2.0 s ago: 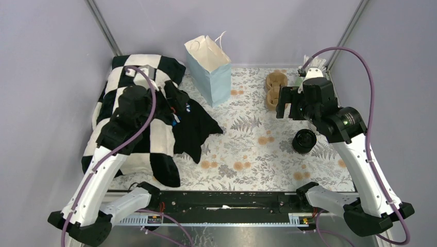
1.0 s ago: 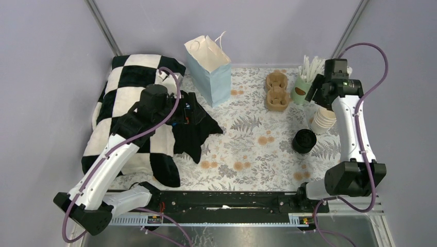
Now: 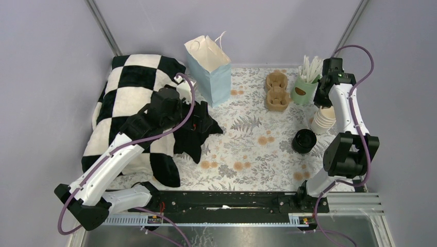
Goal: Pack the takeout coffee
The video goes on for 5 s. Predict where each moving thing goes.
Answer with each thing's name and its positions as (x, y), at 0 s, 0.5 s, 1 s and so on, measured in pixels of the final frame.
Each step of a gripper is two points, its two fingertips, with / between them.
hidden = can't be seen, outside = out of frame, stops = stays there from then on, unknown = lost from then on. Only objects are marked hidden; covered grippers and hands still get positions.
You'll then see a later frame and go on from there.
white paper cup: (326, 117) (325, 115) (326, 113) (328, 109) hidden hidden hidden hidden hidden (247, 161) (247, 161)
robot's left gripper: (193, 114)/(212, 121) (193, 113)/(212, 120) (194, 113)/(213, 121) (194, 114)/(213, 121) (188, 111)/(209, 117) (175, 107)/(197, 109) (173, 108)/(196, 109) (176, 107)/(198, 109) (176, 107)/(199, 109) (177, 107)/(200, 109) (180, 108)/(202, 110)
robot's right gripper: (320, 107)/(322, 107) (321, 106)/(322, 106) (327, 104)/(328, 104) (328, 97)/(328, 97) (269, 103)/(269, 103) (234, 154)/(234, 154) (239, 162)/(239, 162) (238, 162)/(240, 161) (253, 127)/(262, 126) (294, 128)/(307, 132) (294, 129)/(301, 132)

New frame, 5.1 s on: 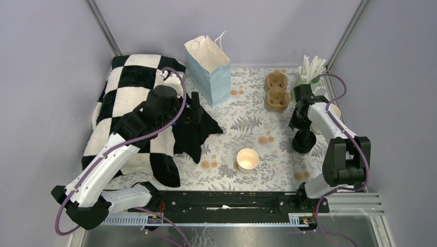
black cup lid: (305, 140) (305, 140) (305, 140) (301, 136) (290, 125) (265, 110) (232, 94) (231, 91) (230, 92) (229, 92) (230, 97)
robot's left gripper: (180, 108)/(202, 110) (180, 108)/(202, 111) (181, 108)/(203, 111) (181, 108)/(203, 111) (182, 108)/(204, 112) (199, 108)/(219, 110) (214, 102)/(225, 94) (223, 96)/(227, 85) stops
robot's right gripper: (294, 129)/(300, 132) (294, 131)/(300, 133) (295, 132)/(300, 134) (297, 134)/(299, 135) (300, 133)/(301, 133) (250, 102)/(250, 102) (234, 83)/(233, 84) (234, 83)/(233, 83) (232, 84)/(232, 85) stops

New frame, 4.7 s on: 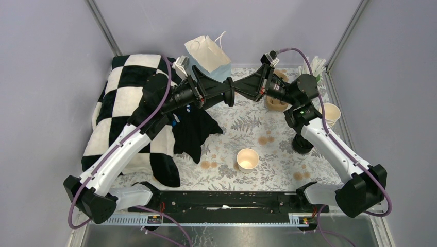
black cup lid: (229, 92) (230, 101) (244, 128) (249, 150) (247, 156) stops
robot's left gripper: (227, 96)/(230, 86) (223, 100)/(230, 91) (238, 124)/(255, 125) (237, 145)/(253, 154) (240, 149)/(254, 158) (241, 150)/(256, 160) (241, 150)/(255, 161) (241, 152)/(255, 163) (239, 150)/(256, 163) (225, 145)/(244, 151) (224, 154)/(235, 151)
robot's right gripper: (230, 85)/(230, 85) (231, 84)/(229, 95) (274, 110)/(293, 116) (282, 131)/(303, 135) (287, 130)/(308, 134) (288, 129)/(309, 134) (287, 127)/(309, 132) (287, 127)/(309, 132) (286, 127)/(308, 132) (269, 140)/(286, 143) (253, 152)/(262, 157)

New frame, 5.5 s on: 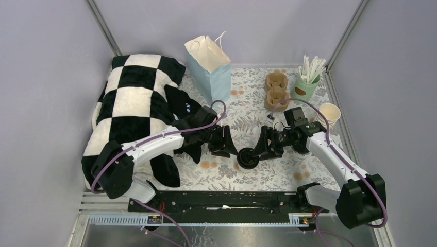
robot's right gripper: (251, 155)/(259, 158) (251, 156)/(259, 159) (251, 157)/(258, 161) (251, 159)/(255, 163) (252, 157)/(257, 163) (253, 158)/(261, 165) (252, 158)/(261, 165) (249, 161)/(257, 167) (248, 163)/(254, 169) (246, 157)/(250, 163) (245, 151)/(254, 158)

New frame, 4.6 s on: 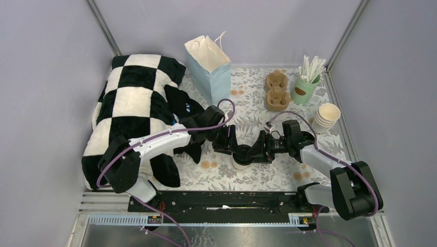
robot's left gripper: (232, 154)/(240, 153) (223, 155)/(237, 153) (222, 155)/(231, 152) (225, 156)/(234, 153) (226, 156)/(234, 153) (228, 158)/(235, 156) (230, 159)/(235, 158) (230, 160)/(236, 158) (231, 160)/(237, 159) (232, 158)/(237, 157) (229, 156)/(236, 155)
robot's right gripper: (245, 155)/(251, 160) (246, 150)/(255, 156) (256, 145)/(260, 150) (254, 149)/(258, 154) (253, 150)/(257, 155) (253, 151)/(255, 153) (252, 150)/(252, 150) (253, 149)/(253, 149) (253, 148)/(253, 149) stops

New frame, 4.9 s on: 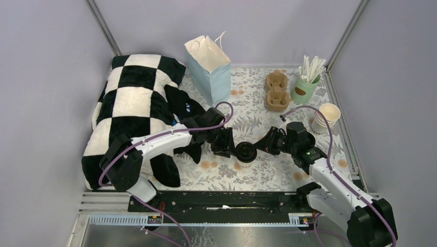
white paper cup: (245, 155) (244, 157) (237, 159) (236, 159) (236, 158) (235, 158) (234, 158) (233, 158) (232, 158) stops
black cup lid: (246, 152) (244, 154) (237, 156) (237, 156) (236, 155) (235, 155) (234, 155) (233, 155) (232, 155) stops
robot's left gripper: (230, 157)/(237, 155) (226, 155)/(234, 154) (218, 155)/(228, 155) (220, 153)/(229, 153) (216, 155)/(226, 155) (217, 155)/(226, 155) (217, 155)/(226, 155) (215, 155)/(224, 155) (212, 152)/(224, 152) (213, 152)/(224, 152) (207, 156)/(219, 156)
robot's right gripper: (253, 146)/(255, 147) (255, 148)/(261, 151) (257, 145)/(268, 149) (247, 151)/(258, 156) (239, 155)/(249, 160) (238, 158)/(245, 162) (237, 159)/(242, 163) (236, 155)/(244, 159) (236, 153)/(245, 157) (233, 151)/(243, 155) (229, 151)/(238, 153)

